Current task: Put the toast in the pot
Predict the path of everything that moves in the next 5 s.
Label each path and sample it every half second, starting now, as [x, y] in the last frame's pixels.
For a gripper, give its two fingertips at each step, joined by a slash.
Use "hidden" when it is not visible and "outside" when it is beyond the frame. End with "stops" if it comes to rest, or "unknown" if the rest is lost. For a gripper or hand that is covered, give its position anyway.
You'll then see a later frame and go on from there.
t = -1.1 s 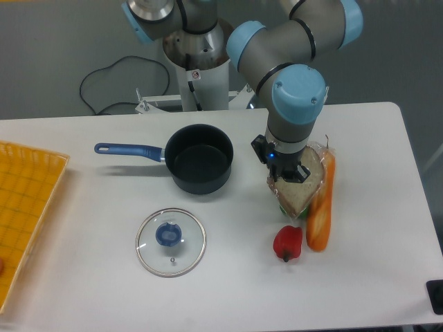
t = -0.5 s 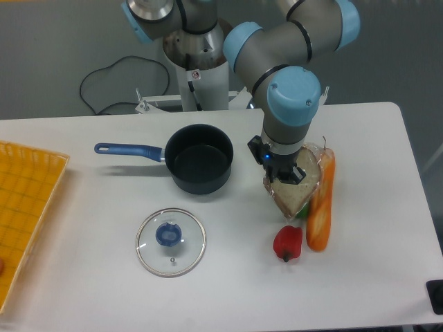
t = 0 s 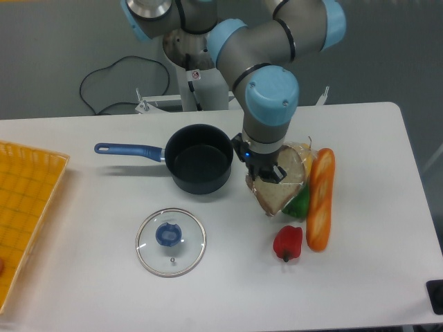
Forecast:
plastic-wrapped toast slice: [278, 178] [251, 159] [228, 140] [221, 132] [217, 130] [213, 132] [211, 133] [209, 135] [208, 136] [206, 140] [202, 145]
gripper: [255, 177]/[252, 174] [231, 156]/[228, 153] [203, 133]/[199, 129] [197, 125]/[194, 121] [194, 129]/[190, 125] [190, 130]/[187, 126] [187, 135]/[183, 131] [183, 139]/[179, 135] [184, 141]/[178, 135] [186, 144]/[177, 136] [190, 149]/[171, 133]

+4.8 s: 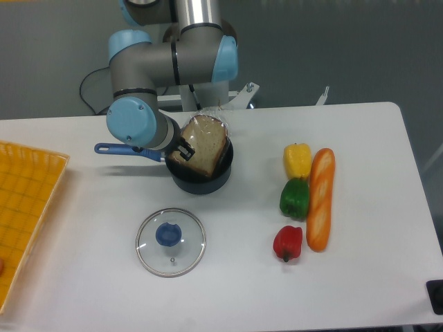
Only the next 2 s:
gripper: [189, 148]/[174, 134] [190, 151]/[171, 133] [188, 152]/[177, 143] [197, 162]/[170, 139] [212, 182]/[183, 161]

